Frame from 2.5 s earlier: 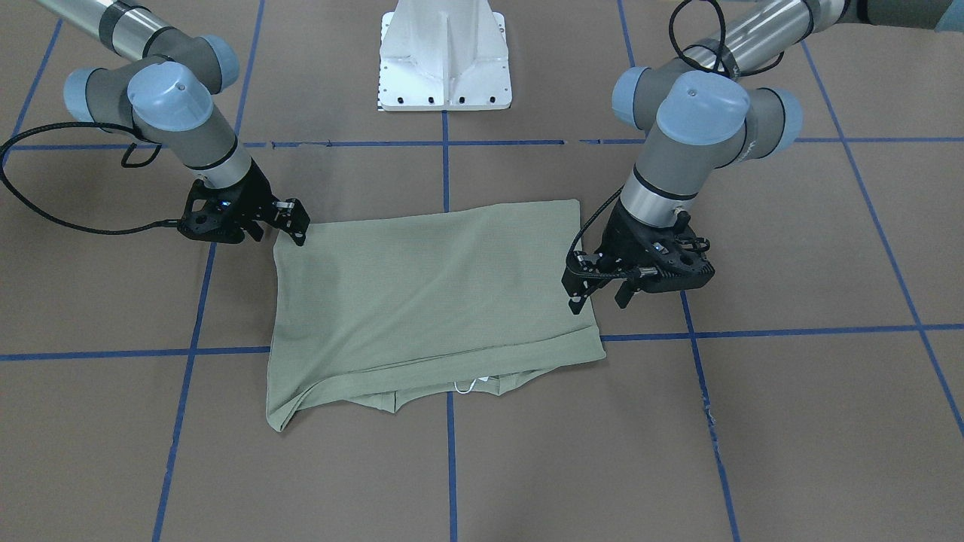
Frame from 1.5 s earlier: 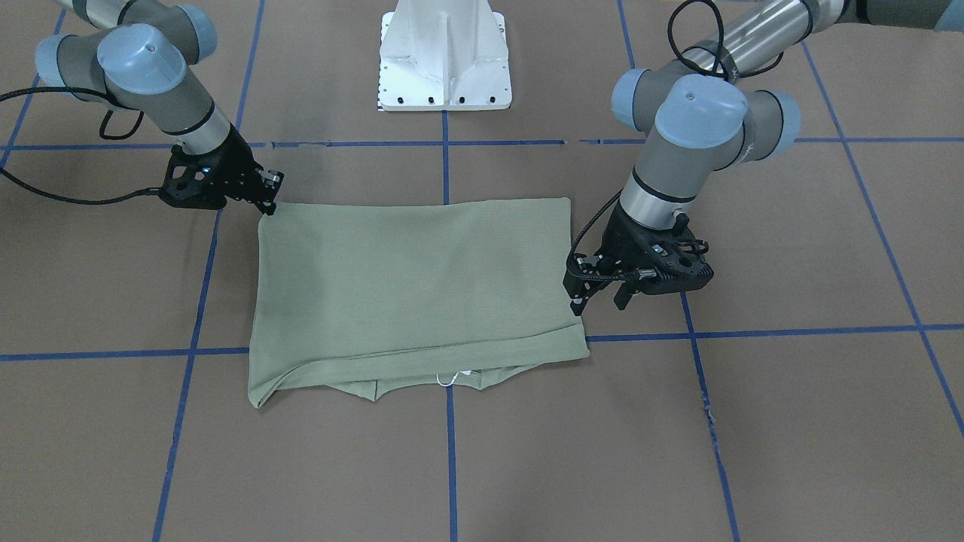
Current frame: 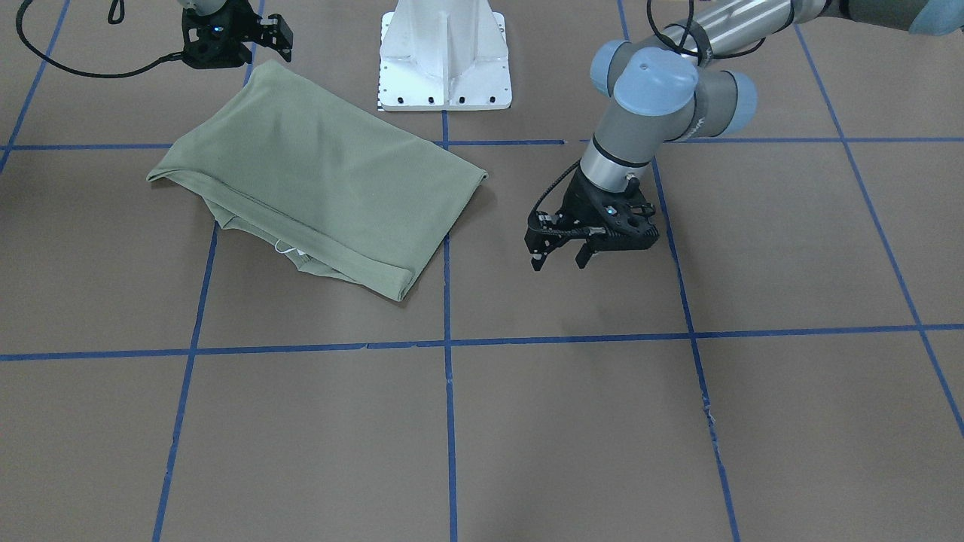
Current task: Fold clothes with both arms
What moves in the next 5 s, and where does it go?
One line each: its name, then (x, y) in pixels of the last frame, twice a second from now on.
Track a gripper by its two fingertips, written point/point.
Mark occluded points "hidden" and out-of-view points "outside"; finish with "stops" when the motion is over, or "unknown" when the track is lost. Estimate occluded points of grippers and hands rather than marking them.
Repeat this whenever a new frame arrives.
olive green shirt: (321, 184) (321, 184) (321, 184) (321, 184) (331, 193) (355, 215) (379, 237) (403, 276) (421, 310) (424, 317) (426, 324)
robot's left gripper: (588, 279)/(547, 282) (520, 191)/(476, 193) (493, 152)/(451, 157) (488, 165)/(448, 171) (471, 171)/(455, 174) (486, 208)/(483, 209) (513, 276)/(510, 277) (522, 355)/(518, 355) (508, 410)/(504, 410) (522, 429)/(496, 431) (575, 393)/(519, 395)
robot's right gripper: (286, 53)/(256, 55) (288, 107)/(243, 108) (287, 130)/(242, 130) (286, 136)/(241, 135) (284, 139)/(240, 138) (282, 141)/(238, 140) (279, 147)/(234, 145) (277, 152)/(232, 150) (277, 159)/(233, 157) (286, 173)/(240, 171) (317, 197)/(268, 196)

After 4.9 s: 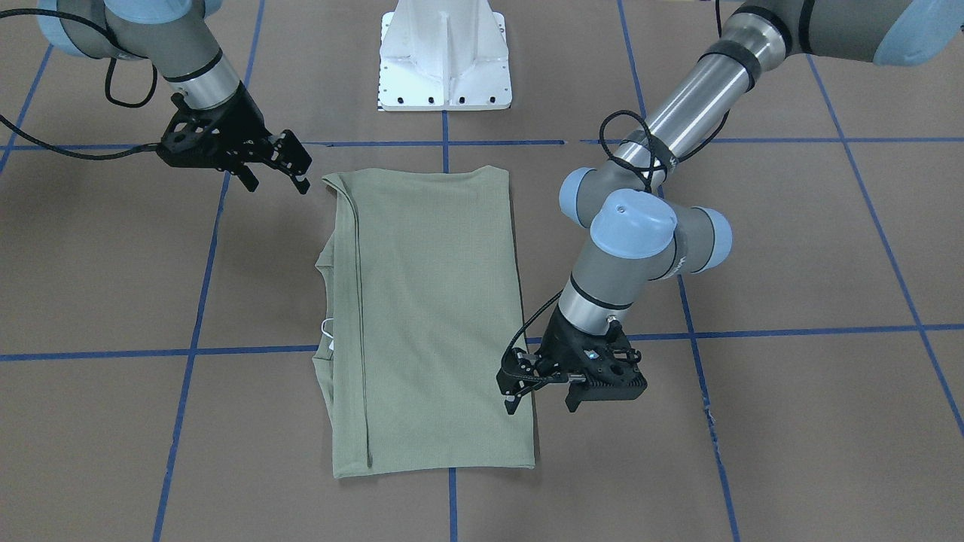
robot's left gripper: (570, 401)/(514, 403) (612, 345)/(555, 345) (626, 327)/(569, 325) (624, 326)/(567, 324) (622, 325)/(566, 323) stops
robot's right gripper: (311, 195)/(263, 193) (365, 212)/(312, 213) (370, 214)/(319, 218) (361, 214)/(311, 218) (356, 217)/(305, 221) (350, 222)/(299, 226) (351, 219)/(300, 224) (356, 214)/(306, 220) (351, 217)/(301, 222) (325, 223)/(273, 227) (299, 225)/(246, 229)

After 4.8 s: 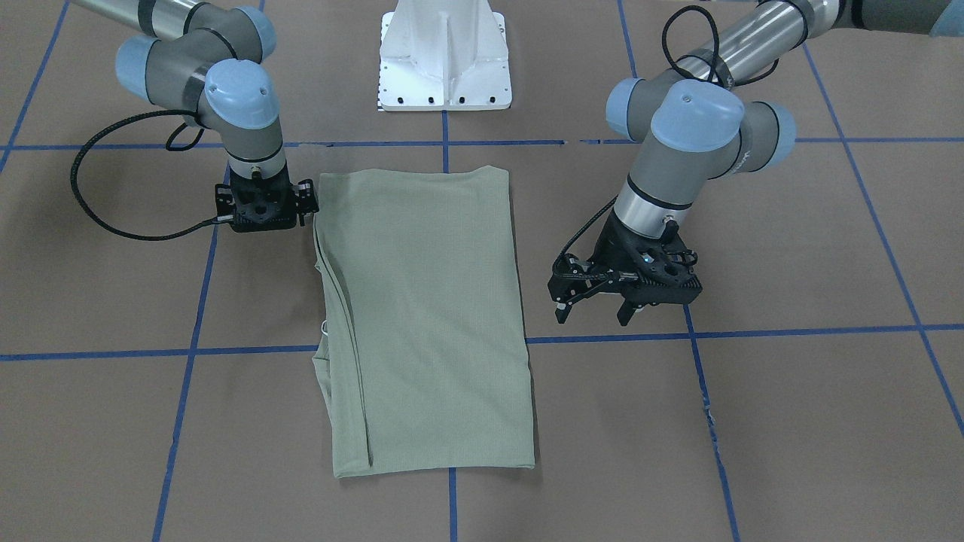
robot's left gripper: (617, 323)/(560, 320) (616, 322)/(559, 319) (616, 319)/(559, 314) (610, 310)/(552, 303) stops
robot's right gripper: (301, 224)/(248, 228) (320, 234)/(266, 239) (348, 274)/(293, 282) (346, 292)/(291, 301) (339, 298)/(284, 306) (320, 306)/(263, 314) (305, 315)/(247, 323) (333, 328)/(275, 336) (351, 357)/(293, 368) (343, 371)/(285, 382) (318, 385)/(258, 397)

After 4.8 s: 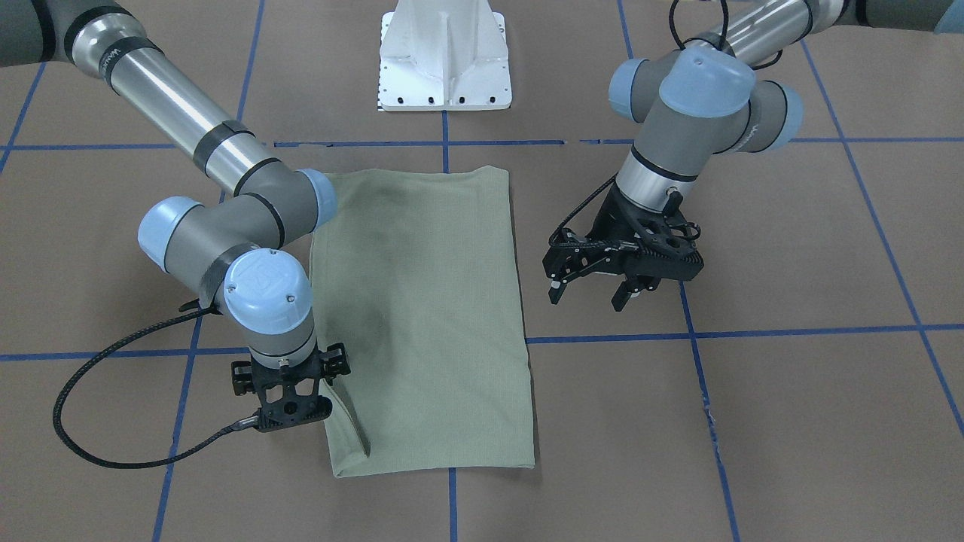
robot's left gripper: (611, 309)/(553, 301) (610, 309)/(552, 302) (611, 310)/(553, 303) (617, 314)/(558, 307) (617, 314)/(559, 307) (616, 314)/(558, 307) (602, 297)/(545, 290) (534, 207)/(488, 205) (504, 173)/(462, 177) (509, 175)/(467, 181) (512, 180)/(472, 188)
robot's right gripper: (331, 378)/(271, 390) (302, 393)/(241, 404) (300, 405)/(236, 416) (345, 416)/(284, 430) (341, 438)/(278, 452) (274, 471)/(205, 484) (286, 437)/(217, 452) (295, 293)/(230, 303) (302, 239)/(240, 244) stops

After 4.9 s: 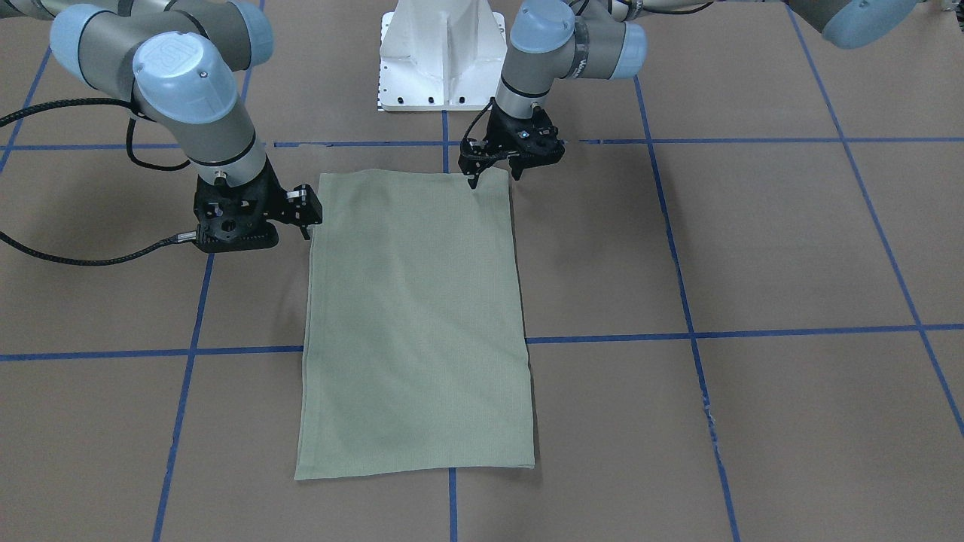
olive green shirt: (417, 325) (417, 325) (417, 325) (417, 324) (417, 323) (417, 322) (417, 322) (417, 321) (418, 320) (419, 318) (423, 298)
robot's left gripper: (512, 179)/(471, 187) (509, 185)/(476, 191) (493, 188)/(489, 188) (488, 181)/(485, 182) (487, 179)/(483, 179) (485, 178)/(482, 178) (485, 178)/(481, 178) (484, 177)/(480, 178) (482, 177)/(479, 177) (480, 174)/(476, 175) (478, 169)/(475, 169)
robot's right gripper: (305, 237)/(245, 241) (307, 236)/(246, 241) (308, 235)/(248, 240) (343, 207)/(286, 207) (369, 184)/(320, 177) (369, 181)/(327, 164) (388, 190)/(348, 171) (385, 192)/(346, 173) (381, 191)/(351, 176) (374, 189)/(364, 184) (375, 182)/(372, 181)

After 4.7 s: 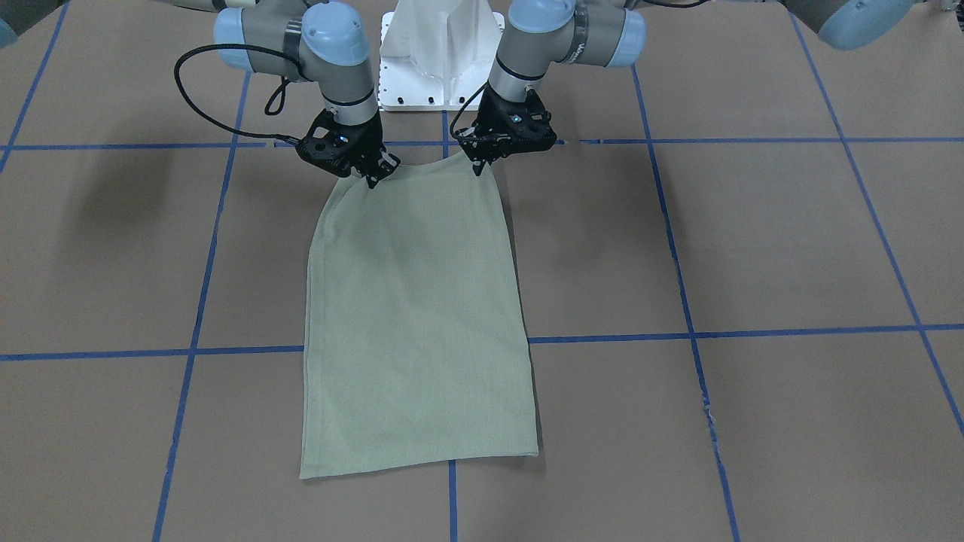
olive green shirt: (419, 318) (425, 289) (431, 262) (432, 240) (432, 248) (432, 268) (432, 288) stops
robot's left gripper: (480, 173)/(476, 174) (475, 156)/(472, 156) (491, 107)/(488, 107) (492, 94)/(489, 94) (500, 162)/(496, 162) (506, 214)/(501, 214) (506, 244)/(502, 245) (564, 314)/(532, 325) (606, 318)/(553, 332) (659, 305)/(605, 313) (670, 301)/(616, 308)
robot's right gripper: (372, 187)/(370, 186) (377, 173)/(375, 172) (393, 109)/(391, 109) (390, 105)/(387, 104) (383, 160)/(381, 159) (388, 214)/(386, 213) (397, 278)/(395, 277) (386, 330)/(360, 315) (412, 310)/(364, 290) (445, 265)/(394, 261) (456, 287)/(403, 287)

